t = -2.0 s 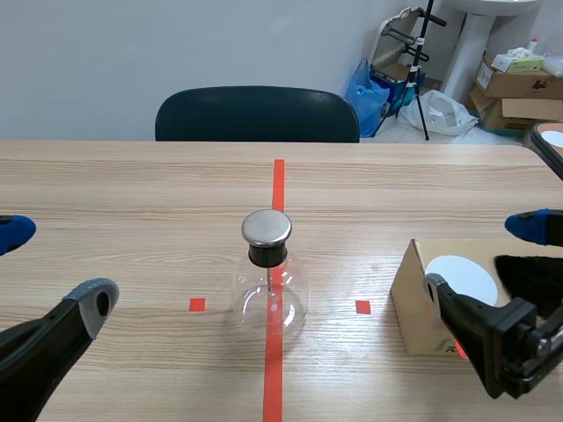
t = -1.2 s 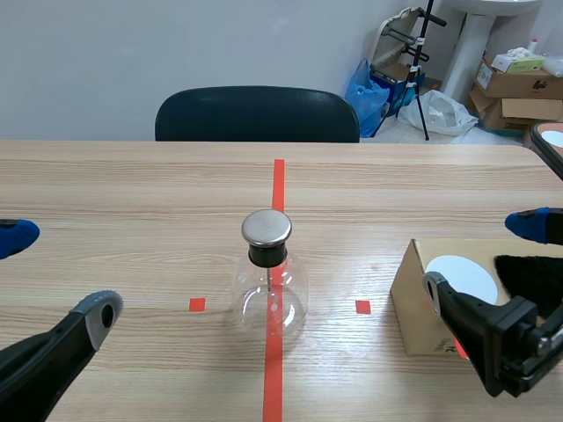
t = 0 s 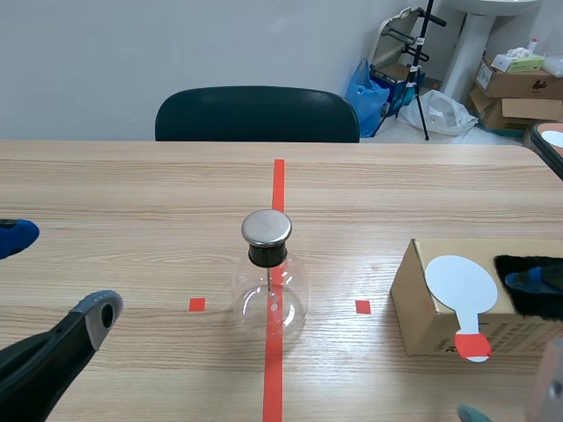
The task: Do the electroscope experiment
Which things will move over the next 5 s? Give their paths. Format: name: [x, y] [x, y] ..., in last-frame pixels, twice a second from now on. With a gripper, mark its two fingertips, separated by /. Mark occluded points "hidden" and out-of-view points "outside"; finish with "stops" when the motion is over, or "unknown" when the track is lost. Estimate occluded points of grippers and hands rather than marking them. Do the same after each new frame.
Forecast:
robot's right gripper: [468, 413]/[518, 298] [522, 420]/outside [509, 413]/outside [478, 391]/[534, 323] [457, 366]/[506, 302] [442, 369]/[485, 305] [439, 368]/[481, 304] [440, 373]/[482, 309] [450, 357]/[469, 329] [461, 338]/[462, 336] [461, 338]/[462, 336]

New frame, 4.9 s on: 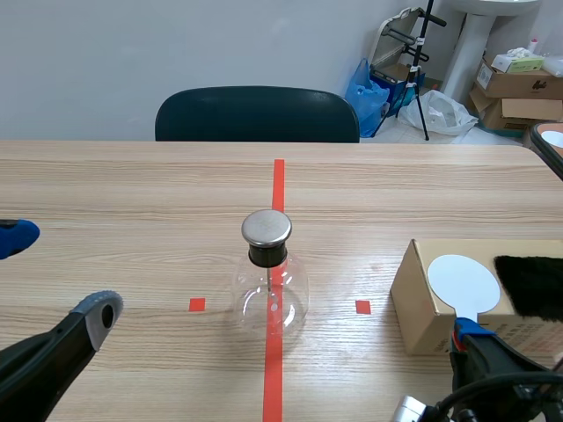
white plastic paddle with red tape: [465, 296] [465, 296] [465, 296] [465, 296] [465, 296] [465, 296] [465, 296] [465, 296] [468, 279] [444, 243] [411, 204]
robot's right gripper: [461, 338]/[462, 336] [461, 338]/[462, 336] [461, 338]/[462, 336] [461, 338]/[462, 336] [461, 338]/[462, 336] [461, 338]/[462, 336] [461, 338]/[462, 336] [461, 338]/[461, 337] [464, 330]/[465, 329] [447, 280]/[448, 279] [404, 239]/[405, 238]

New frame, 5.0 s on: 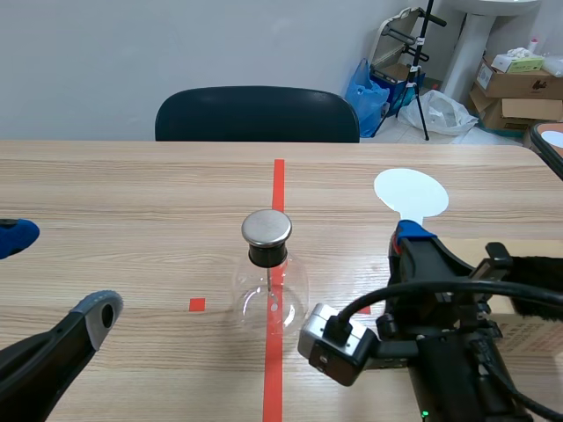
white plastic paddle with red tape: [411, 204] [397, 208] [384, 205] [383, 207] stops
robot's left gripper: [43, 234]/[115, 291] [65, 254]/[107, 298] [141, 303]/[141, 303] [192, 307]/[192, 307] [212, 309]/[212, 309] [217, 305]/[217, 305] [212, 297]/[212, 297] stops
robot's right gripper: [404, 239]/[405, 238] [391, 244]/[392, 243] [380, 241]/[380, 239] [376, 241]/[376, 240] stops

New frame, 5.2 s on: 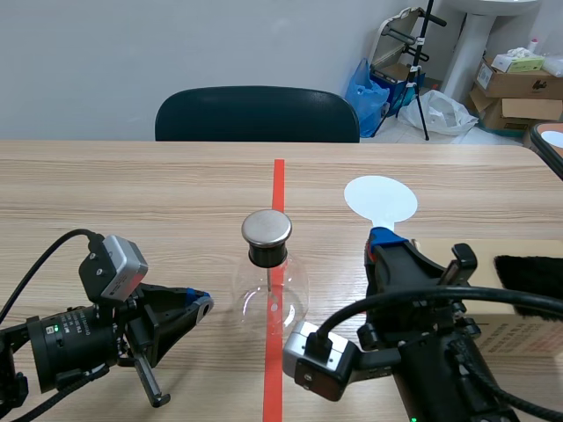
white plastic paddle with red tape: [381, 210] [381, 210] [381, 210] [381, 210] [381, 210] [352, 214] [306, 226] [286, 236] [285, 236] [298, 232] [374, 217]
robot's right gripper: [377, 245]/[378, 244] [377, 245]/[378, 244] [377, 245]/[378, 244] [377, 245]/[378, 244] [377, 245]/[378, 244] [355, 249]/[356, 247] [306, 264]/[306, 263] [295, 273]/[295, 272] [294, 273]/[295, 272] [301, 270]/[301, 269] [378, 248]/[379, 247]

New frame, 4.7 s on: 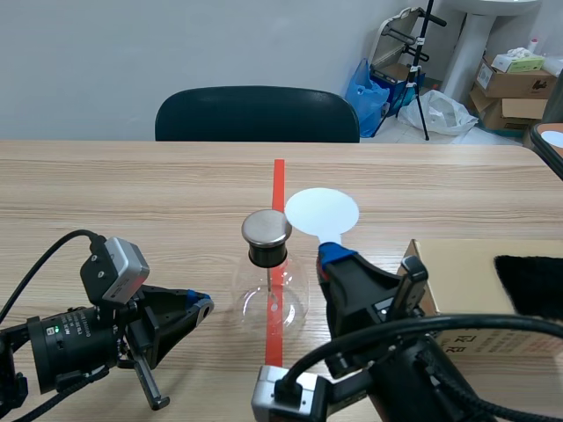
white plastic paddle with red tape: [325, 223] [407, 214] [357, 223] [306, 232] [282, 237] [276, 241] [274, 242] [327, 226] [396, 215] [420, 215] [420, 215]
robot's right gripper: [329, 259]/[329, 258] [400, 247]/[400, 246] [393, 247]/[394, 246] [316, 263]/[316, 262] [284, 279]/[284, 278] [284, 279]/[284, 278] [284, 279]/[284, 278] [321, 262]/[321, 261] [399, 247]/[400, 246] [410, 247]/[411, 246] [410, 247]/[411, 246]

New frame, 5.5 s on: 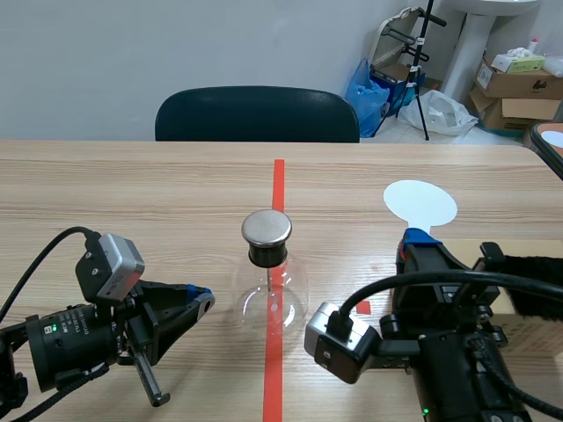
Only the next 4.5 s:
white plastic paddle with red tape: [420, 215] [420, 215] [420, 215] [420, 215] [420, 215] [420, 213] [421, 212] [454, 222] [521, 231] [554, 263]
robot's left gripper: [214, 293]/[214, 293] [214, 293]/[214, 293] [214, 293]/[214, 293] [214, 293]/[214, 293] [214, 293]/[214, 293] [213, 293]/[213, 293] [213, 293]/[213, 293] [213, 293]/[213, 293] [211, 294]/[211, 294] [133, 331]/[133, 331]
robot's right gripper: [410, 247]/[411, 246] [410, 247]/[411, 246] [410, 247]/[411, 246] [410, 247]/[411, 246] [410, 247]/[411, 246] [406, 247]/[407, 246] [406, 247]/[407, 246] [442, 262]/[443, 261] [521, 276]/[523, 275] outside

